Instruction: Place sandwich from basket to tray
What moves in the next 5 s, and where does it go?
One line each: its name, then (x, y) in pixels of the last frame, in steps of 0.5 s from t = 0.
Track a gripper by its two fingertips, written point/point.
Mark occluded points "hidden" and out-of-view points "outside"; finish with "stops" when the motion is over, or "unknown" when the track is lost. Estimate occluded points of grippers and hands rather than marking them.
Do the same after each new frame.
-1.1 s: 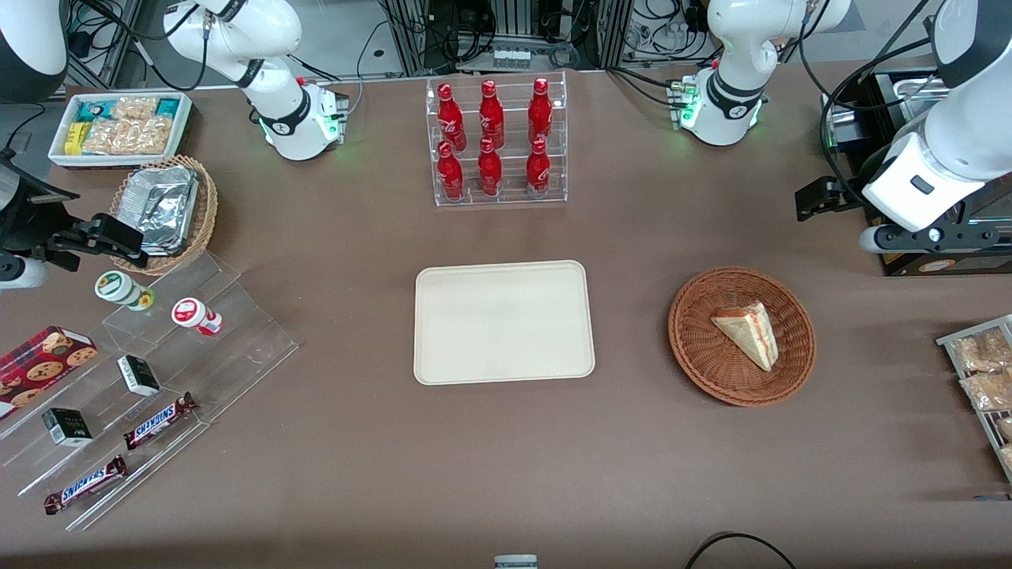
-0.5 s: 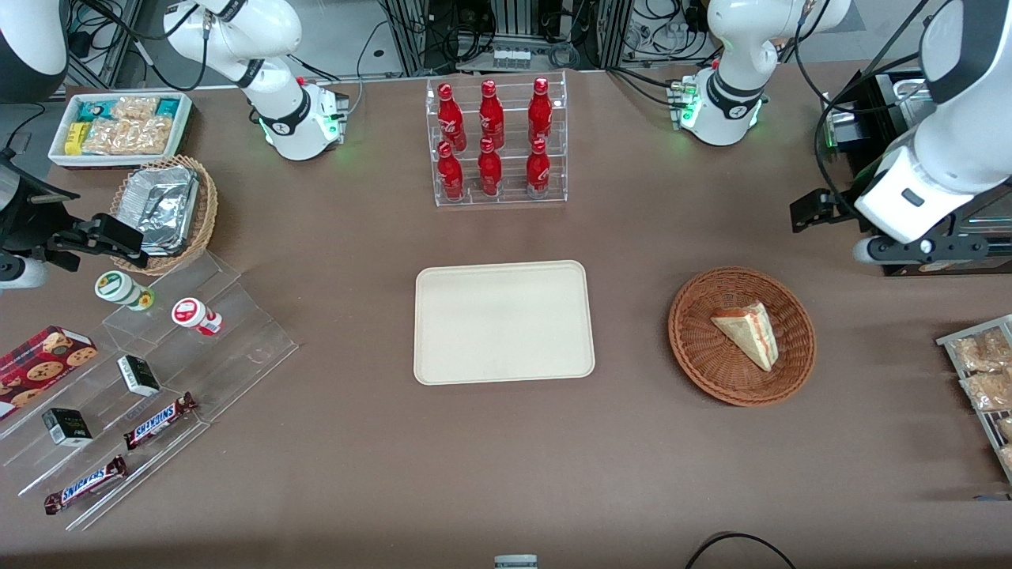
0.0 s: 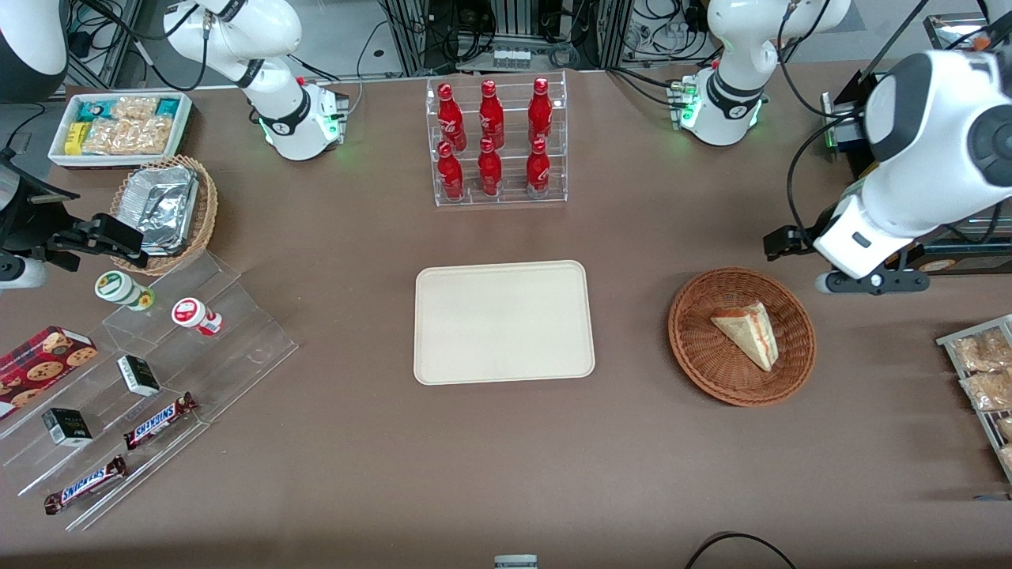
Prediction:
triangular sandwich: (749, 333) (749, 333) (749, 333) (749, 333) (749, 333) (749, 333) (749, 333) (748, 332) (714, 330) (663, 326) (589, 324)
gripper: (771, 256)/(826, 255) (749, 274)/(799, 273) (745, 284)/(793, 282) (756, 305)/(796, 289) (750, 322)/(781, 296) (744, 328)/(774, 302) (737, 335)/(765, 308) (742, 327)/(753, 317) (740, 318)/(748, 312) (667, 309)/(674, 306) (581, 307)/(588, 305)

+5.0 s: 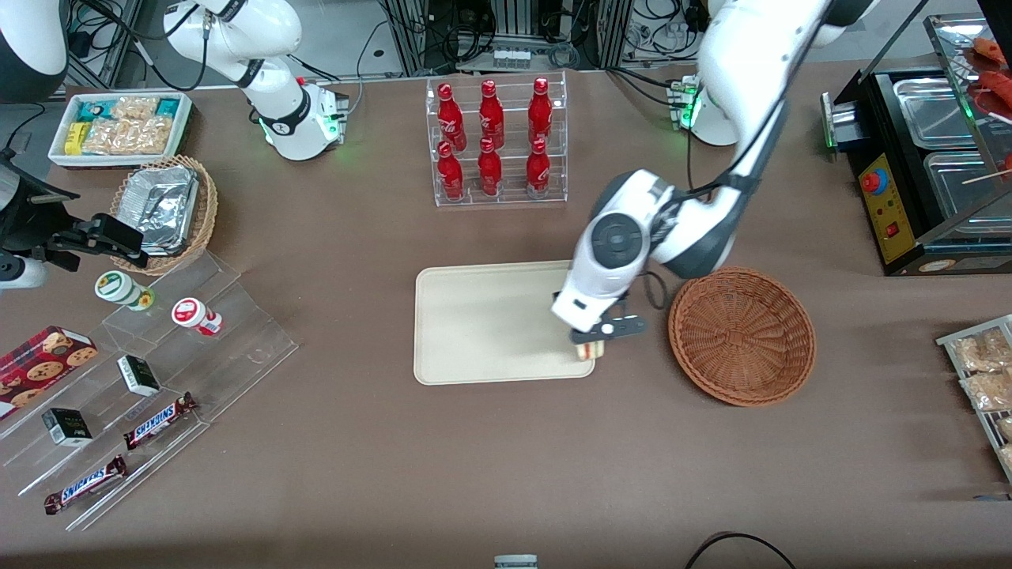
triangular sandwich: (587, 324) (526, 322) (502, 323) stops
gripper: (580, 307)/(587, 305) (520, 304)/(527, 303) (498, 307)/(505, 306) (500, 308)/(506, 307) (489, 312)/(516, 305) (478, 311)/(521, 301) (491, 306)/(537, 300) (570, 324)/(621, 316) (663, 310)/(717, 309) (744, 280)/(801, 283) (789, 249)/(851, 252)

